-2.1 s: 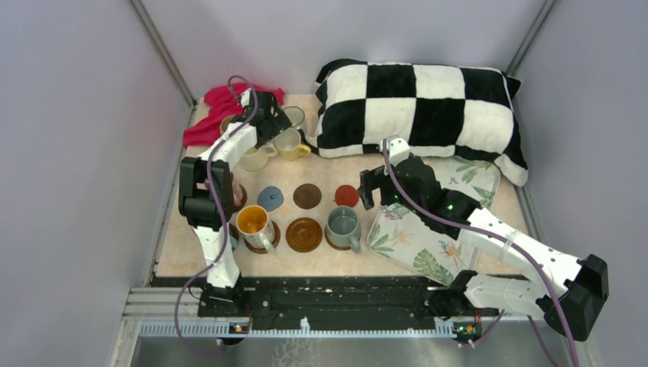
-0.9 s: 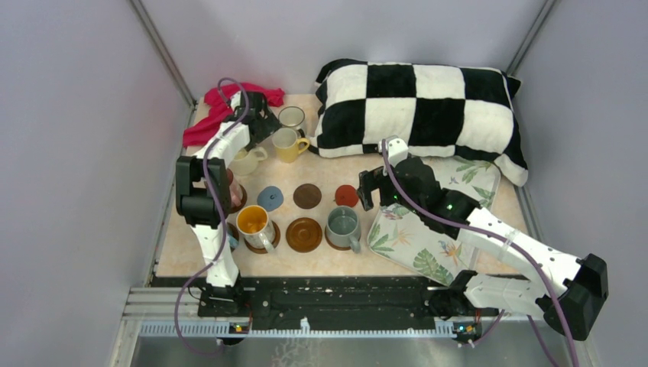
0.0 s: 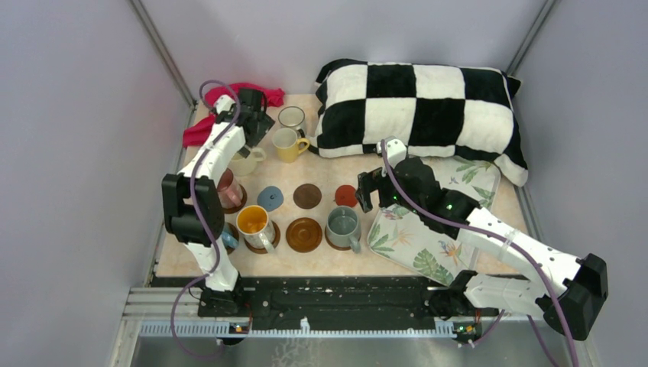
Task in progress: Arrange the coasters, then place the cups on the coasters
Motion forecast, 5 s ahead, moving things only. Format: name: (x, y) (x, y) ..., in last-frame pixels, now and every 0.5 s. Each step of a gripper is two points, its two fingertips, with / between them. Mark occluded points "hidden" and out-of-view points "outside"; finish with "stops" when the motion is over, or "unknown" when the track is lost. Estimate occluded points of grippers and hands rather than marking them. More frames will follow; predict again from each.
robot's left gripper: (248, 150)/(265, 129) (253, 170)/(264, 147) (247, 165)/(255, 142) (248, 170)/(255, 150) (251, 167)/(255, 157) (252, 176)/(256, 168) (253, 175)/(255, 171) (257, 174)/(260, 171) (254, 169)/(258, 166) (255, 173)/(260, 170) (258, 173)/(263, 171)

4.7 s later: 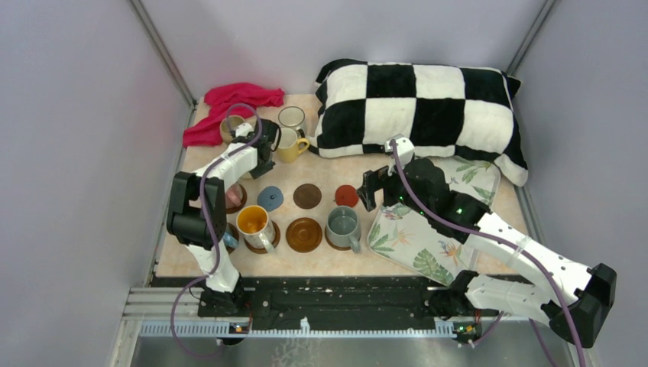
cream mug: (249, 166) (249, 166) (249, 166) (249, 166) (249, 166) (249, 166) hidden hidden hidden (300, 171) (303, 192)
robot's left gripper: (256, 175)/(261, 172) (260, 177)/(265, 174) (258, 176)/(268, 169) (257, 176)/(267, 169) (260, 174)/(263, 171) (256, 170)/(260, 168) (253, 168)/(257, 166) (253, 160)/(258, 158) (269, 157)/(274, 156) (290, 180)/(296, 180) (293, 212)/(298, 213)

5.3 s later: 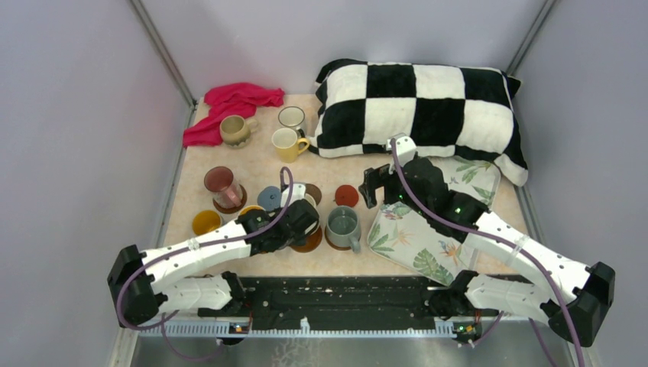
cream mug: (305, 212) (305, 224) stops
robot's left gripper: (296, 234)/(301, 234) (295, 248)/(301, 248) (297, 248)/(302, 249) (299, 249)/(304, 249) (298, 249)/(306, 250) (295, 237)/(320, 239) (293, 190)/(325, 190) (266, 151)/(293, 138) (260, 121)/(279, 102) (253, 112)/(269, 94) (249, 115)/(264, 96)

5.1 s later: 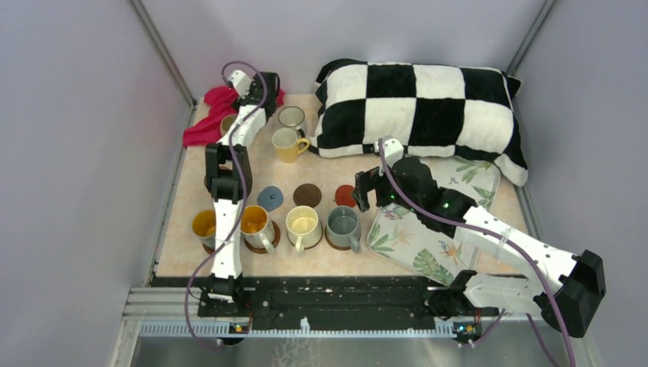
robot's left gripper: (249, 116)/(264, 97) (250, 132)/(266, 115) (244, 122)/(265, 108) (228, 136)/(252, 124) (226, 143)/(248, 133) (231, 144)/(249, 137) (235, 146)/(250, 141) (236, 147)/(247, 143) (235, 148)/(245, 144) stops

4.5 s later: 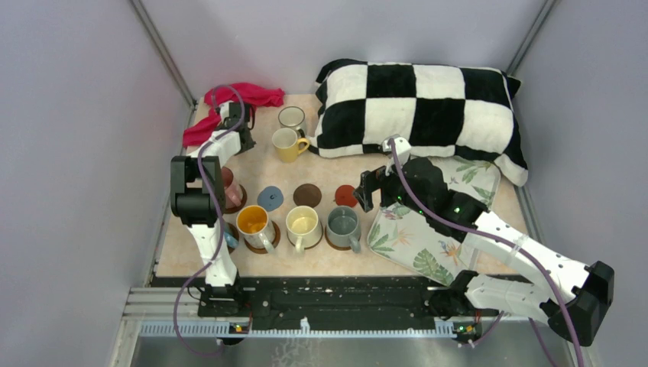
round tan mug: hidden hidden hidden hidden hidden (249, 115) (276, 114) (311, 131) (333, 153) (343, 169) (344, 181)
robot's left gripper: (239, 150)/(244, 148) (239, 149)/(243, 147) (238, 143)/(242, 142) (242, 150)/(247, 148) (241, 139)/(245, 138) (243, 129)/(248, 128) (267, 132)/(273, 132) (299, 144)/(303, 146) (319, 163)/(322, 166) (328, 175)/(330, 179) (328, 186)/(330, 191)
robot's right gripper: (354, 191)/(380, 177) (354, 191)/(380, 177) (354, 191)/(380, 177) (353, 191)/(380, 177) (353, 191)/(380, 177) (353, 191)/(380, 177) (354, 190)/(381, 177) (358, 187)/(386, 174) (361, 184)/(390, 171) stops

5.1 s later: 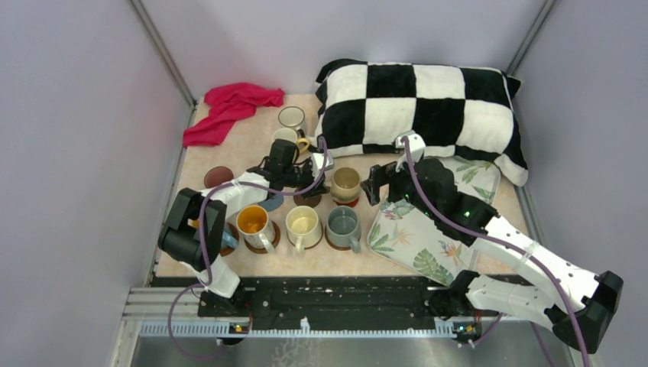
robot's left gripper: (328, 187)/(330, 191) (330, 190)/(331, 194) (331, 189)/(333, 197) (328, 179)/(335, 202) (318, 159)/(330, 183) (300, 123)/(324, 136) (284, 109)/(312, 111) (276, 122)/(302, 121) (277, 123)/(303, 123) (279, 119)/(304, 118) (279, 119)/(304, 117)

